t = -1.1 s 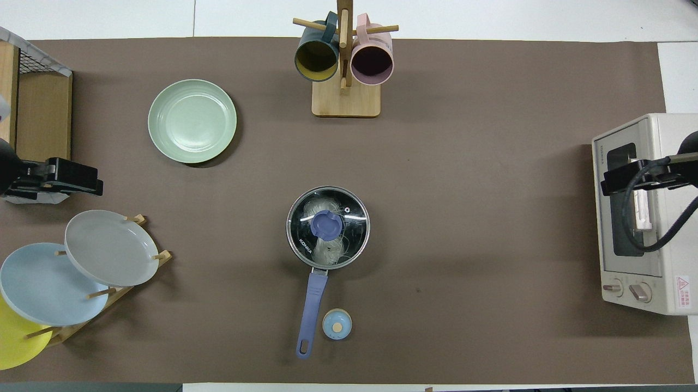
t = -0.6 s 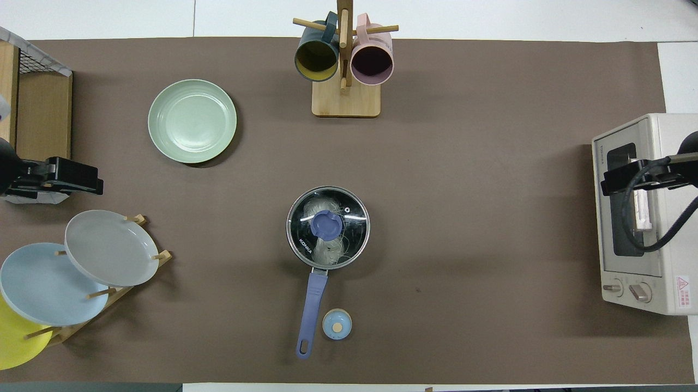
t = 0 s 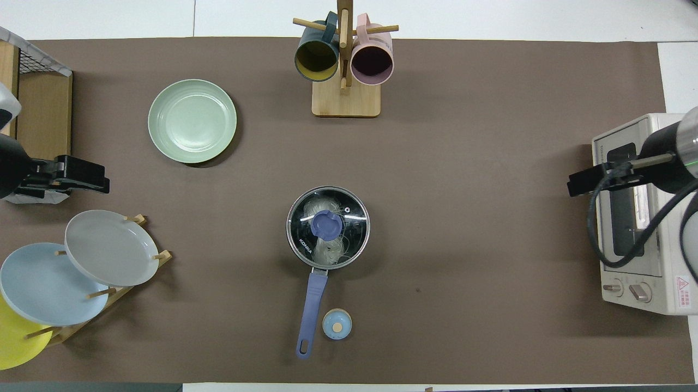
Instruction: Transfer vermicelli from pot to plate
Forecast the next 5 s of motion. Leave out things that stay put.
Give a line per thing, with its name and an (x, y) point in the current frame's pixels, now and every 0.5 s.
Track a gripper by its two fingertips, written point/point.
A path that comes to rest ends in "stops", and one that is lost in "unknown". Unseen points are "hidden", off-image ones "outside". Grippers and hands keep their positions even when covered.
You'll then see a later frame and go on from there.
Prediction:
glass lid with blue knob: (328, 226) (328, 226) (328, 226) hidden hidden hidden hidden (431, 168) (499, 176) (512, 190) (510, 192)
robot's left gripper: (101, 184)/(40, 189) (124, 167)/(67, 172) (124, 162)/(65, 166) (117, 166)/(56, 171) (116, 169)/(56, 174) (115, 169)/(55, 174) (116, 165)/(56, 171) (199, 169)/(144, 175) (310, 205)/(265, 211) (331, 220)/(290, 226) (346, 233)/(307, 239)
robot's right gripper: (627, 178)/(568, 189) (492, 193)/(434, 197) (358, 202)/(309, 201) (349, 222)/(306, 224) (347, 227)/(306, 230) (343, 226)/(313, 227) (362, 197)/(330, 199) (458, 155)/(428, 160) (518, 171)/(491, 176) (530, 185)/(504, 190) (540, 182)/(501, 190)

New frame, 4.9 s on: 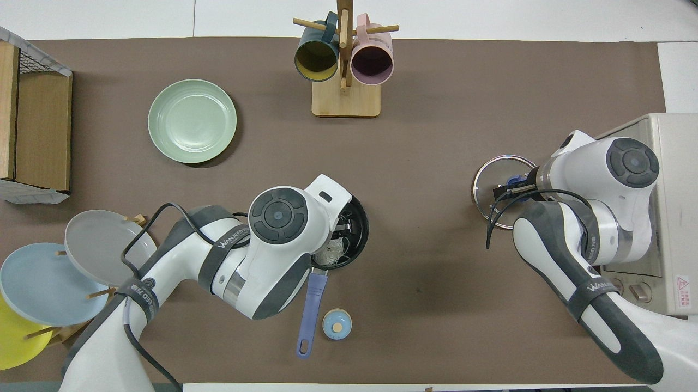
white vermicelli bundle: (325, 231) hidden (329, 230) (301, 209) (232, 167) (198, 141) (193, 129) stops
robot's left gripper: (342, 230)/(302, 236) (348, 236)/(311, 242) (333, 235)/(325, 237) (306, 216)/(299, 218) (205, 157)/(199, 159) (182, 129)/(177, 130) (186, 131)/(181, 131) (185, 130)/(172, 130) (155, 121)/(109, 124) (107, 165)/(49, 168) (106, 176)/(45, 179)
robot's right gripper: (537, 186)/(500, 193) (569, 166)/(524, 175) (615, 170)/(560, 179) (630, 171)/(572, 181) (630, 172)/(573, 181) (649, 173)/(590, 180) stops

